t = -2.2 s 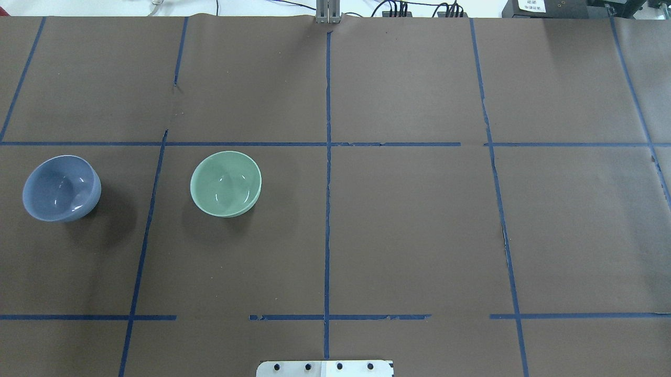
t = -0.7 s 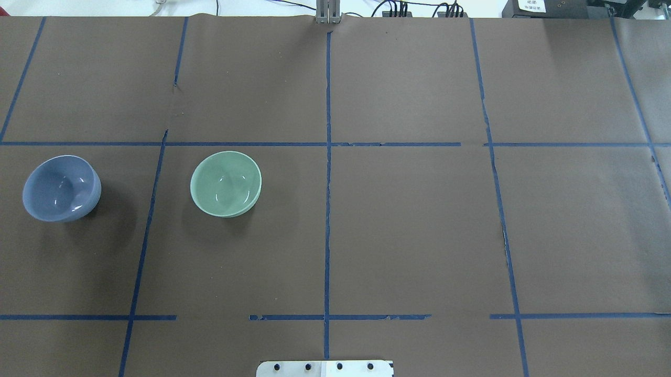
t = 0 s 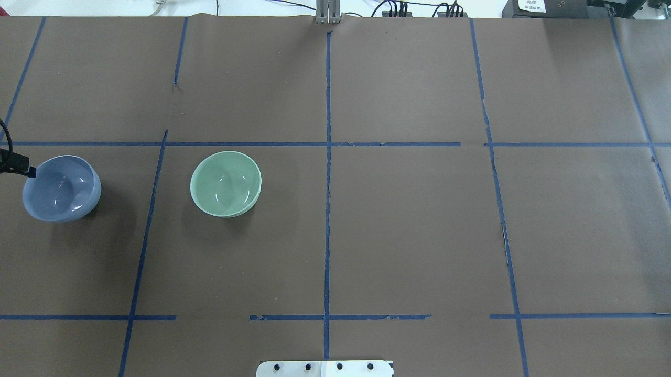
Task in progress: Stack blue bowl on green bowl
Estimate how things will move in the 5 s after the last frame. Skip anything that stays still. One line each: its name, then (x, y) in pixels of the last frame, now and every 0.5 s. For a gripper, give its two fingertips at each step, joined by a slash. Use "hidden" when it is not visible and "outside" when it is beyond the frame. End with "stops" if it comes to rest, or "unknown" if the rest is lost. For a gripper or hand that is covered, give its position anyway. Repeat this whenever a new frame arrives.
blue bowl: (62, 188) (62, 188) (62, 188) (56, 181) (24, 145) (20, 110) (109, 122) (190, 144) (211, 155) (215, 161) (220, 171)
black gripper: (35, 174)/(0, 180) (48, 188)/(10, 193) (43, 193)/(23, 195) (31, 185)/(24, 187) (10, 170)/(2, 172) outside (77, 136)/(68, 138) (161, 158)/(153, 161) (185, 170)/(177, 173) (188, 175)/(181, 177) (193, 179)/(182, 182)

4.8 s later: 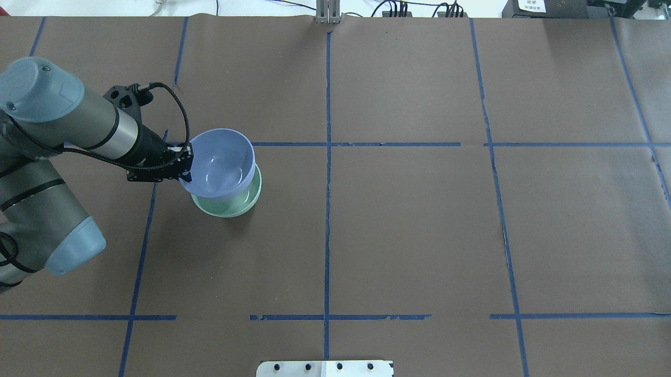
blue bowl: (218, 164) (223, 181) stops
black gripper: (191, 178)/(183, 180) (197, 178)/(178, 186) (203, 166)/(160, 183) (154, 119)/(107, 129) (70, 76)/(16, 74) outside outside outside outside outside outside

